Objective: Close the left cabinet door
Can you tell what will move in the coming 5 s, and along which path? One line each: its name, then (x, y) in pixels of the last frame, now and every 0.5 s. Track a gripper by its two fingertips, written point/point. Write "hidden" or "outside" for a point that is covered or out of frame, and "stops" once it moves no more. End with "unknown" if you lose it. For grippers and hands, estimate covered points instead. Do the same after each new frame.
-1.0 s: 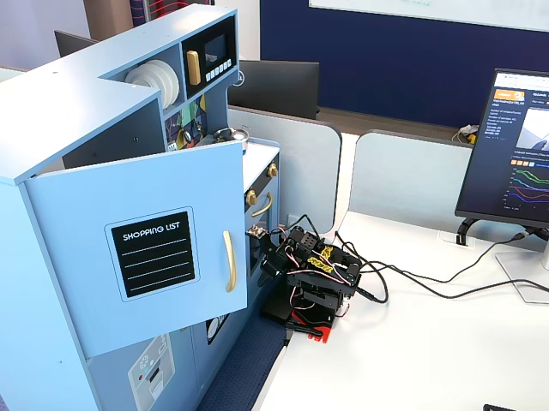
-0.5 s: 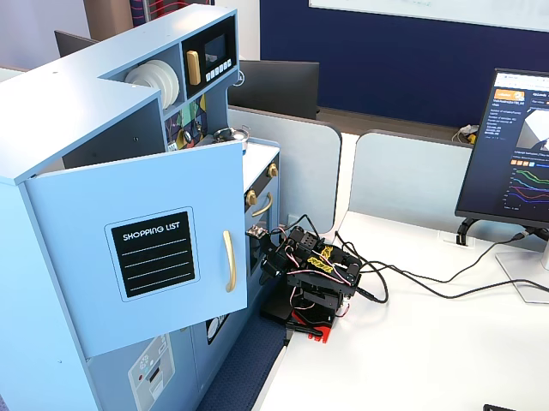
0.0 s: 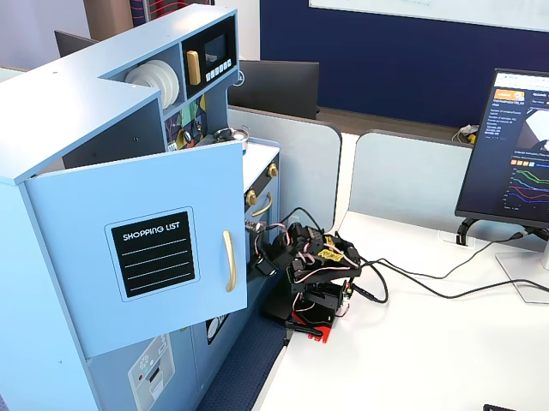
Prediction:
blue cabinet door with shopping list: (148, 245) (148, 245) (148, 245) (148, 245) (139, 238) (131, 232) (122, 227) (113, 224) stops
black robot gripper: (243, 279)/(246, 282) (244, 251)/(250, 256) (253, 229)/(262, 236) (261, 248)/(274, 256) (233, 241)/(244, 250) (205, 234)/(213, 244) (182, 223)/(187, 233) (166, 204)/(169, 214) (174, 204)/(176, 215) (208, 228)/(210, 234) (241, 264)/(244, 267)

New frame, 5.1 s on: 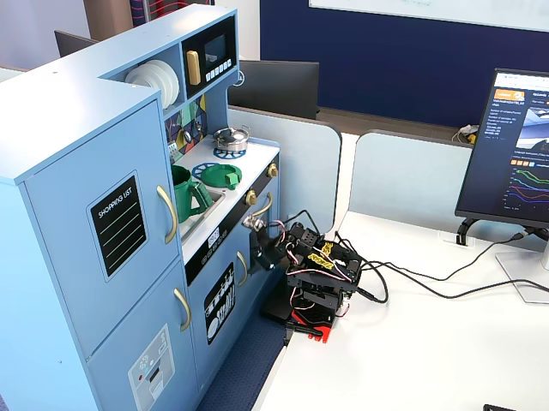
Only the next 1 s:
black robot gripper: (248, 271)/(250, 274) (256, 283)/(259, 285) (257, 283)/(259, 286)

